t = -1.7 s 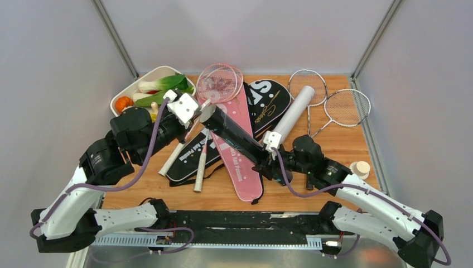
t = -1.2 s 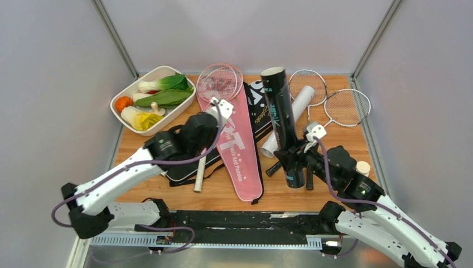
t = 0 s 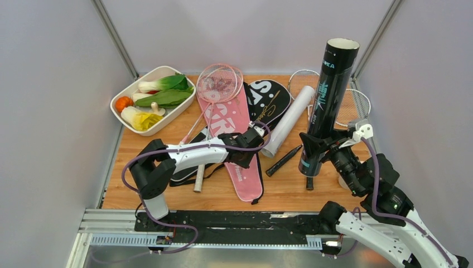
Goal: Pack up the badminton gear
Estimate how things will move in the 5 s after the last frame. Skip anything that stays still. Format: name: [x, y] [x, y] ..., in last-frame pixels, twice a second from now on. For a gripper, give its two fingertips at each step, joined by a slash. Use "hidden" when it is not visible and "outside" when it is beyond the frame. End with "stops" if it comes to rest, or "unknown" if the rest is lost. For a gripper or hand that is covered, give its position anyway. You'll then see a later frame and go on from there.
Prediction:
black shuttlecock tube: [327, 107] [323, 107] [321, 107] [321, 108] [322, 108] [319, 108] [317, 108] [298, 112] [262, 120] [277, 113] [303, 111]
robot's left gripper: [243, 162]/[246, 164] [241, 163]/[245, 165] [239, 164]/[243, 166] [240, 164]/[243, 165] [243, 155]/[247, 158] [244, 159]/[248, 162] [246, 159]/[246, 159] [238, 152]/[238, 152] [214, 118]/[214, 118] [215, 143]/[223, 144] [229, 153]/[239, 154]
robot's right gripper: [301, 133]/[318, 127] [300, 133]/[316, 127] [297, 134]/[313, 127] [297, 134]/[314, 127] [298, 134]/[314, 127] [295, 134]/[312, 127] [294, 134]/[310, 127] [286, 134]/[302, 127] [273, 144]/[285, 130] [277, 137]/[292, 126] [285, 138]/[300, 127]

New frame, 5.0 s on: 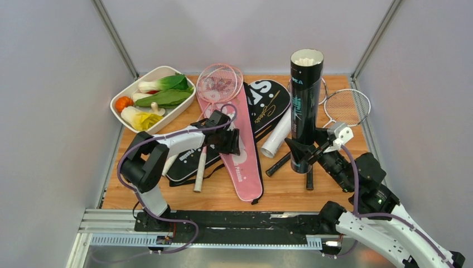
black shuttlecock tube: [305, 111] [307, 112] [307, 115] [311, 119] [326, 114] [337, 111] [344, 109] [344, 109] [345, 110] [350, 110] [352, 110]
translucent round tube lid: [239, 155] [245, 164] [250, 170] [250, 170] hidden hidden hidden hidden [237, 151] [238, 152] hidden
robot's left gripper: [230, 153]/[240, 154] [240, 156]/[248, 156] [245, 164]/[248, 165] [241, 161]/[253, 169] [251, 160]/[260, 175] [245, 163]/[253, 178] [249, 165]/[253, 173] [247, 156]/[247, 156] [224, 147]/[230, 151] [228, 150]/[233, 153] [235, 155]/[240, 163]
robot's right gripper: [286, 138]/[301, 127] [288, 138]/[303, 127] [286, 144]/[300, 134] [286, 146]/[300, 139] [299, 138]/[315, 133] [307, 135]/[323, 129] [311, 135]/[328, 129] [311, 135]/[327, 129] [312, 135]/[328, 129] stops

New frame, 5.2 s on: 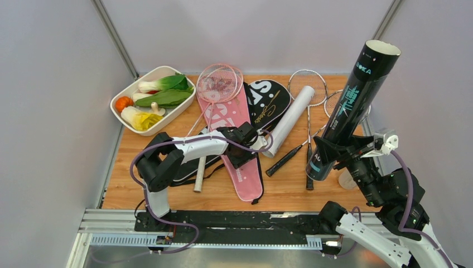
black shuttlecock tube: [352, 110] [351, 110] [340, 113] [310, 124] [270, 133] [260, 137] [266, 149] [268, 151] stops
translucent round tube lid: hidden hidden hidden hidden hidden [209, 138] [211, 154] [212, 156] stops
robot's left gripper: [235, 159]/[239, 167] [236, 159]/[238, 162] [237, 157]/[237, 157] [231, 144]/[231, 144] [219, 135]/[219, 135] [208, 140]/[208, 140] [212, 159]/[212, 159] [215, 160]/[215, 160] [215, 159]/[215, 159] [217, 157]/[217, 157] [216, 163]/[216, 163]
robot's right gripper: [315, 136]/[331, 130] [315, 136]/[331, 130] [306, 139]/[321, 133] [291, 143]/[306, 137] [273, 160]/[285, 148] [275, 144]/[283, 129] [279, 151]/[283, 137] [278, 151]/[282, 136] [278, 151]/[283, 136] [278, 152]/[283, 136] [275, 153]/[280, 137]

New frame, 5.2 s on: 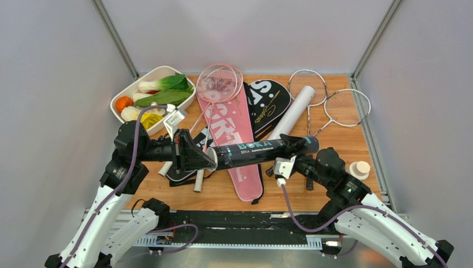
black shuttlecock tube: [264, 153] [262, 153] [257, 156] [250, 155] [246, 152] [244, 140] [243, 136] [242, 136] [240, 135] [237, 134] [241, 138]
translucent round tube lid: [211, 159] [212, 161] [212, 162] [214, 156] [214, 148] [217, 117] [216, 109] [213, 109] [211, 108] [208, 106] [208, 111]
robot's left gripper: [216, 163]/[216, 163] [218, 165]/[218, 165] [220, 163]/[220, 163] [222, 137]/[221, 142] [220, 122]/[220, 122] [191, 92]/[192, 92] [212, 105]/[212, 105] [209, 105]/[209, 105] [216, 117]/[216, 117] [186, 92]/[186, 92] [209, 109]/[209, 109]
robot's right gripper: [275, 153]/[279, 137] [272, 153]/[277, 137] [266, 160]/[269, 143] [261, 160]/[265, 142] [255, 162]/[258, 144] [252, 160]/[258, 143] [249, 156]/[256, 141] [249, 160]/[256, 145] [247, 158]/[253, 141] [245, 156]/[251, 141] [247, 160]/[253, 144]

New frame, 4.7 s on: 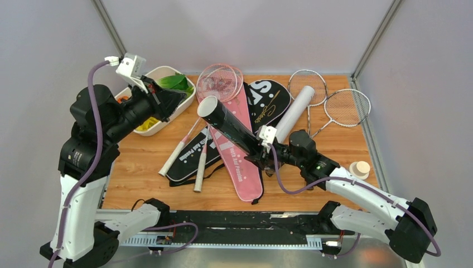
black shuttlecock tube: [237, 134] [245, 135] [261, 120] [300, 114] [314, 125] [308, 130] [304, 128] [301, 126] stops
translucent round tube lid: [208, 106] [217, 103] [252, 72] [319, 68] [339, 87] [331, 95] [326, 94] [322, 92] stops
pink badminton racket: [210, 126] [210, 126] [210, 126] [210, 126] [210, 126] [210, 126] [209, 126] [209, 127] [213, 125] [218, 122] [221, 119]
robot's left gripper: [188, 92]/[188, 92] [211, 111]/[211, 111] [185, 102]/[199, 109] [181, 137]/[196, 143] [178, 136]/[195, 141] [187, 139]/[200, 141] [197, 153]/[209, 153] [203, 157]/[204, 157] [208, 152]/[211, 152] [215, 158]/[218, 157] [218, 157]/[221, 157]
robot's right gripper: [244, 157]/[250, 141] [248, 163]/[253, 148] [247, 147]/[258, 139] [292, 117]/[304, 124] [297, 131]/[308, 140] [298, 131]/[311, 139] [300, 118]/[315, 126] [289, 111]/[304, 116] [243, 121]/[255, 124] [220, 120]/[229, 123] [226, 118]/[238, 122]

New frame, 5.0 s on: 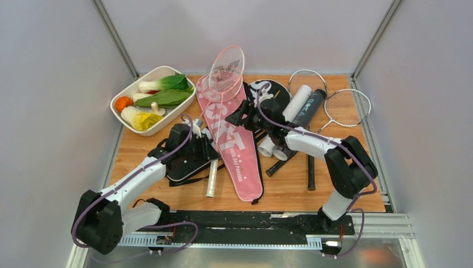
pink badminton racket: [221, 119] [234, 123] [275, 105] [305, 109] [309, 113] [307, 119] [292, 138] [276, 156] [269, 177] [260, 178] [247, 166]
pink racket cover: [231, 133] [231, 133] [231, 133] [231, 133] [231, 133] [229, 133] [224, 132] [219, 132] [215, 132] stops
robot's left gripper: [217, 157]/[220, 157] [226, 160]/[229, 160] [227, 148]/[235, 150] [241, 149]/[251, 149] [253, 162]/[263, 163] [256, 168]/[257, 168] [243, 168]/[243, 168] [232, 162]/[232, 162] [220, 164]/[220, 164] [220, 163]/[220, 163] [222, 170]/[222, 170]
robot's right gripper: [226, 119]/[238, 122] [227, 127]/[229, 127] [263, 114]/[263, 114] [295, 124]/[295, 124] [298, 128]/[299, 128] [301, 129]/[302, 129] [298, 135]/[298, 135] [272, 161]/[272, 161] [263, 176]/[263, 176] [252, 174]/[252, 174] [238, 162]/[238, 162]

